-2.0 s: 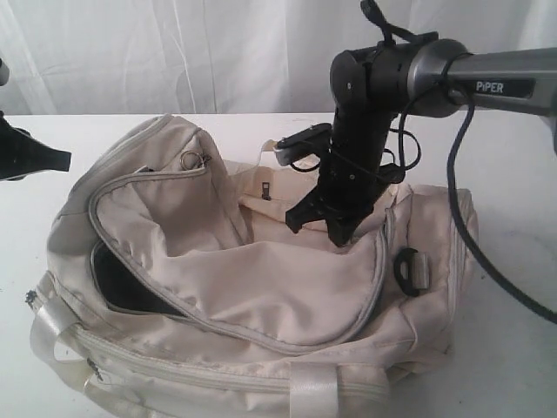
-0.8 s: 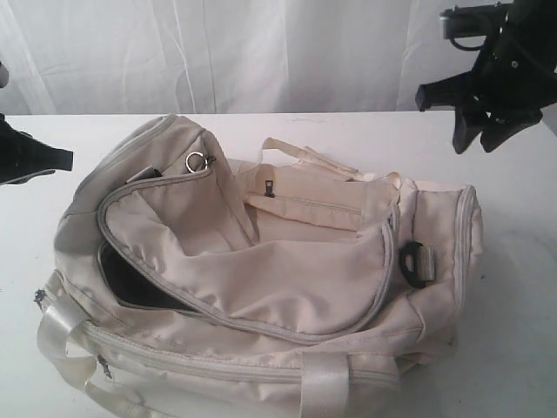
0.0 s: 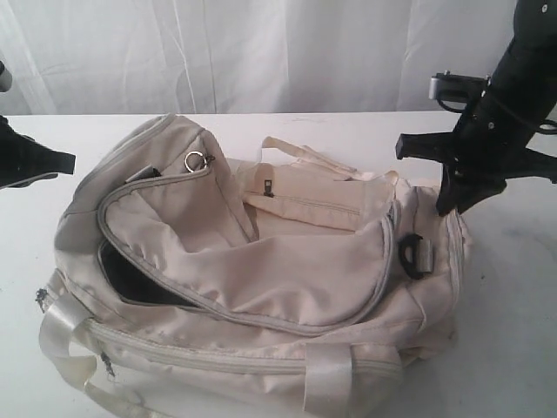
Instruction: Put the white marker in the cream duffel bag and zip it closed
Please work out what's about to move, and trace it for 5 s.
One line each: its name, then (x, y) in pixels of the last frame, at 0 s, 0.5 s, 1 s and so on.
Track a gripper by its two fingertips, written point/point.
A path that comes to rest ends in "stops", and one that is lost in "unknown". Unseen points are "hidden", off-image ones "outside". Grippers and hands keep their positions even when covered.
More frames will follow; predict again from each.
cream duffel bag: (255, 270) (268, 248) stops
robot's left gripper: outside outside (0, 55)/(38, 56) (65, 44)/(90, 37) (118, 35)/(138, 32) (136, 63)/(154, 61) (140, 54)/(158, 53) (128, 37)/(143, 46) (129, 43)/(144, 56) (164, 104)/(171, 127) (135, 97)/(149, 119)
robot's right gripper: (440, 212)/(446, 213) (427, 177)/(455, 181) (446, 137)/(478, 134) (320, 111)/(341, 122) (267, 121)/(286, 117) (229, 141)/(250, 132) (226, 135)/(247, 129) (284, 167)/(294, 171) (310, 122)/(319, 122) (309, 151)/(320, 151) (305, 156)/(322, 155)

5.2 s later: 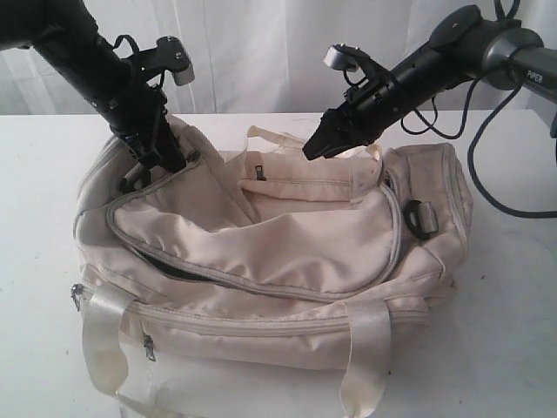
robot's left gripper: (134, 88)/(151, 109) (132, 90)/(148, 112) (141, 140)/(143, 142) (131, 120)/(136, 128) (106, 75)/(129, 101) (8, 26)/(42, 45) outside (28, 125)/(30, 125) stops
robot's right gripper: (305, 156)/(321, 154) (305, 156)/(321, 154) (305, 155)/(321, 154) (300, 159)/(317, 161) (258, 147)/(274, 152) (195, 188)/(216, 191) (128, 247)/(151, 238) (133, 218)/(157, 204) (142, 269)/(167, 246) (204, 264)/(220, 239) (285, 192)/(286, 190)

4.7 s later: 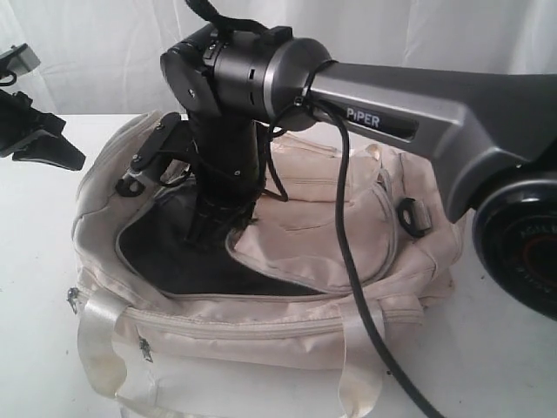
robot's left gripper: (30, 128)/(32, 128) (30, 128)/(32, 128) (32, 126)/(34, 125) (33, 127)/(35, 126) (33, 126)/(35, 126) (34, 128)/(36, 128) (34, 128)/(36, 128) (55, 113)/(69, 106) (94, 120)/(127, 116) (85, 142)/(122, 138) (64, 117)/(110, 117)
robot's right gripper: (236, 228)/(239, 223) (293, 196)/(304, 181) (275, 161)/(294, 141) (152, 116)/(178, 102) (151, 141)/(179, 140) (142, 188)/(169, 187) (192, 210)/(219, 203) (173, 180)/(200, 172) (137, 200)/(170, 191) (135, 262)/(168, 234) (144, 259)/(177, 229)

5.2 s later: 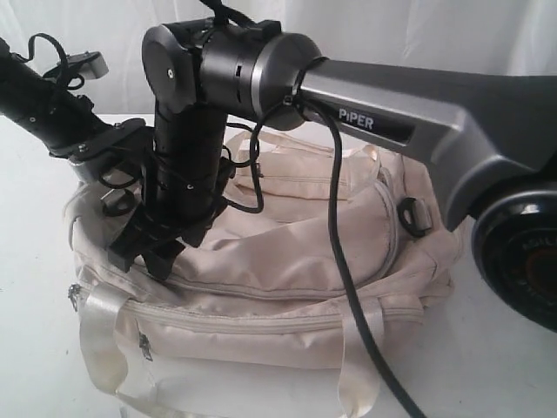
robot's left gripper: (62, 126)/(108, 126) (69, 128)/(98, 127) (80, 132)/(82, 132) (81, 134)/(83, 134) (81, 134)/(83, 134) (81, 134)/(83, 134) (81, 134)/(83, 134) (81, 134)/(83, 134) (83, 136)/(85, 136) stops
robot's right gripper: (154, 277)/(186, 246) (201, 263)/(209, 252) (272, 199)/(273, 197) (287, 226)/(293, 221) (279, 209)/(300, 191) (267, 187)/(290, 170) (177, 226)/(197, 212) (200, 242)/(218, 224) (247, 209)/(266, 195) (254, 203)/(275, 189) (185, 205)/(210, 186)

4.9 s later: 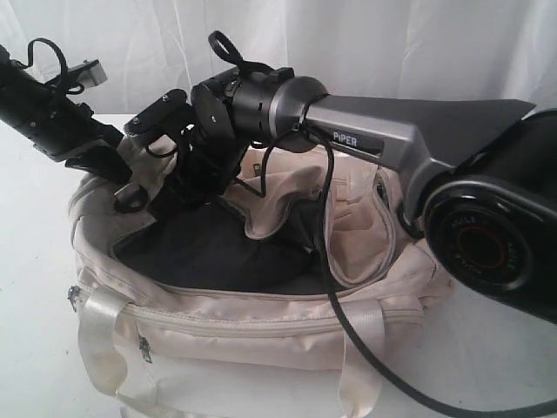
robot's left gripper: (86, 134)/(88, 134) (87, 136)/(89, 135) (87, 136)/(89, 135) (88, 131)/(91, 130) (89, 131)/(92, 131) (90, 131)/(92, 131) (89, 130)/(92, 130) (90, 127)/(96, 126) (40, 87)/(76, 77) (31, 23)/(51, 13) (117, 68)/(137, 69)
robot's right gripper: (181, 206)/(205, 186) (207, 216)/(221, 207) (231, 204)/(231, 204) (171, 217)/(198, 203) (209, 205)/(229, 194) (223, 196)/(224, 196) (227, 224)/(228, 223) (209, 223)/(210, 222) (204, 218)/(205, 217) stops

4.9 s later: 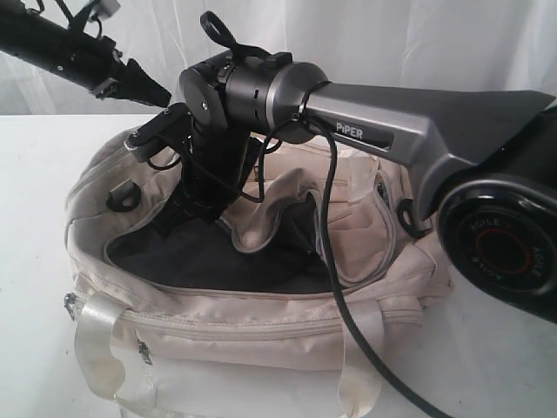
cream duffel bag: (260, 251) (260, 251) (260, 251) (260, 253) (261, 252) (262, 250) (249, 241) (214, 223) (194, 214) stops
robot's left gripper: (110, 61)/(130, 59) (117, 93)/(137, 94) (93, 74)/(118, 69) (107, 109)/(132, 109) (117, 103)/(124, 102) (117, 91)/(124, 89) (82, 87)/(89, 85) (46, 91)/(53, 87) (35, 85)/(65, 73) (0, 62)/(37, 53) outside/(36, 36)
robot's right gripper: (205, 221)/(206, 220) (202, 216)/(203, 215) (199, 212)/(200, 211) (200, 212)/(201, 211) (209, 226)/(210, 225) (175, 258)/(176, 258) (161, 208)/(162, 207) (134, 215)/(135, 214) (178, 250)/(178, 250) (161, 237)/(194, 229) (129, 192)/(150, 190)

